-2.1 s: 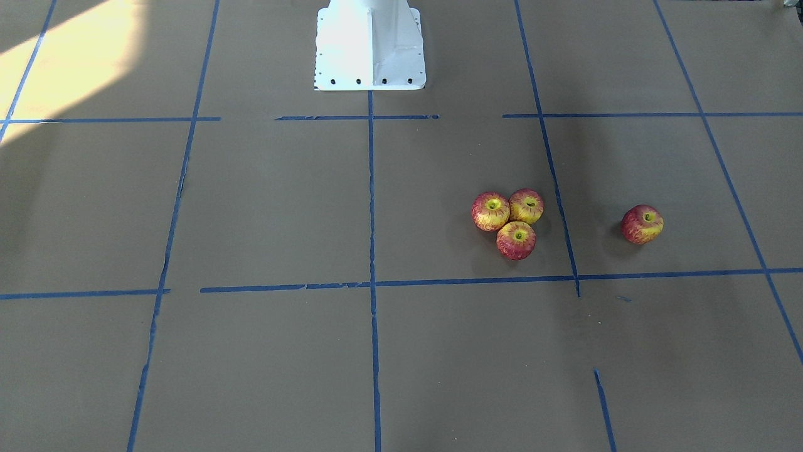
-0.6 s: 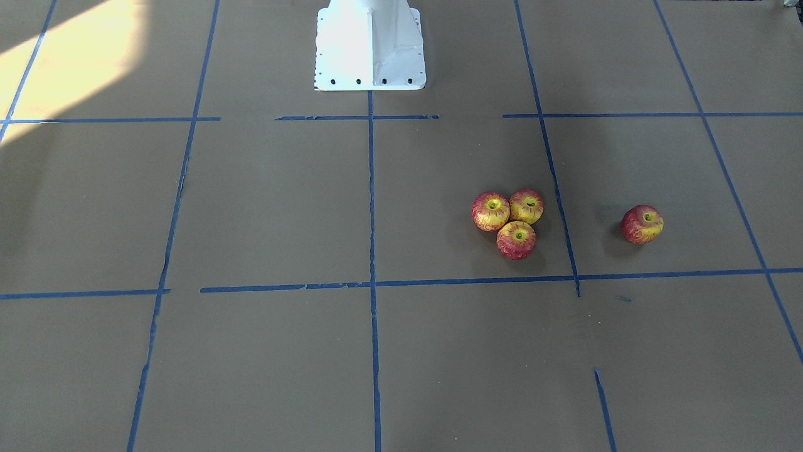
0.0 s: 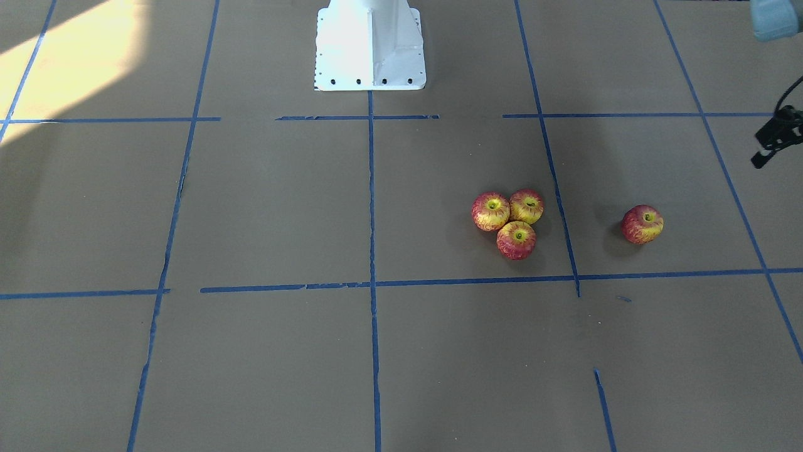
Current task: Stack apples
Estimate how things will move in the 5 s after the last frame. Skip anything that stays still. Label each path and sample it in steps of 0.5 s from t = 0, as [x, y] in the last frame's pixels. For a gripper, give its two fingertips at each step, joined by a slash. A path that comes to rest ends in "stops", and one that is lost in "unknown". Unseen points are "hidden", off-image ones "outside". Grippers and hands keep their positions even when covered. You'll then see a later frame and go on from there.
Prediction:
red-yellow apple: [642, 225] [642, 225] [642, 225] [642, 225] [642, 225] [642, 225] [640, 223] [638, 221] [644, 204] [628, 196] [586, 196]
robot's left gripper: outside/[756, 165] [712, 189]/[667, 187] [684, 210]/[643, 207] [669, 220]/[628, 218] [664, 223]/[624, 222] [660, 228]/[620, 228] [660, 229]/[621, 229] [650, 229]/[619, 229] [649, 213]/[616, 211] [676, 188]/[638, 187] [610, 196]/[573, 198]

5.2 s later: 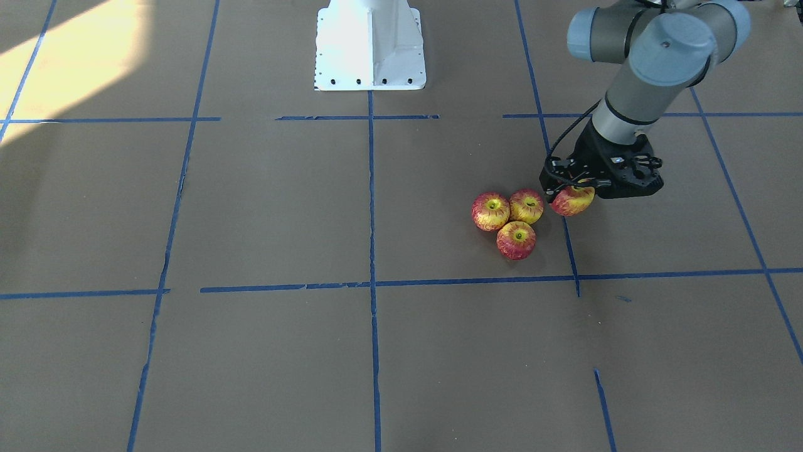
red-yellow apple: [572, 196] [552, 198] [532, 201] [522, 203] stops
robot's left gripper: [584, 198]/[549, 200] [542, 196]/[508, 199] [531, 204]/[498, 207] [534, 204]/[501, 208] [534, 205]/[502, 208] [534, 205]/[502, 208] [534, 205]/[501, 208] [537, 204]/[498, 207] [543, 203]/[500, 207] [570, 204]/[525, 209] [666, 218]/[613, 219]

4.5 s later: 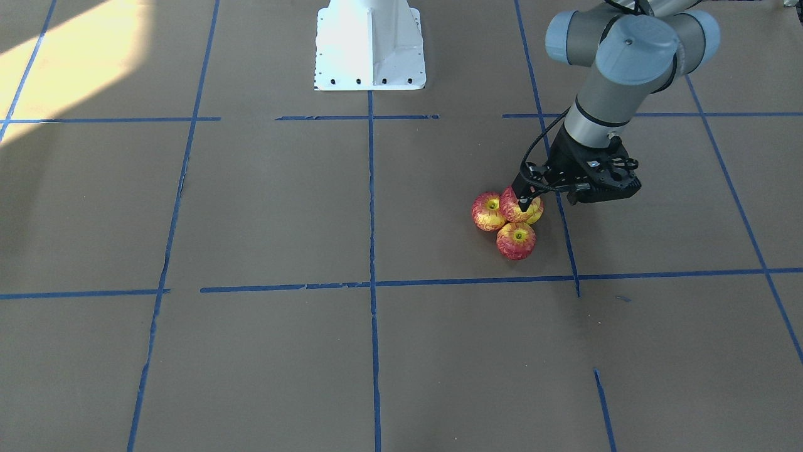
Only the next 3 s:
robot's left gripper: [568, 204]/[523, 209] [659, 217]/[607, 219] outside/[770, 191] outside outside outside outside

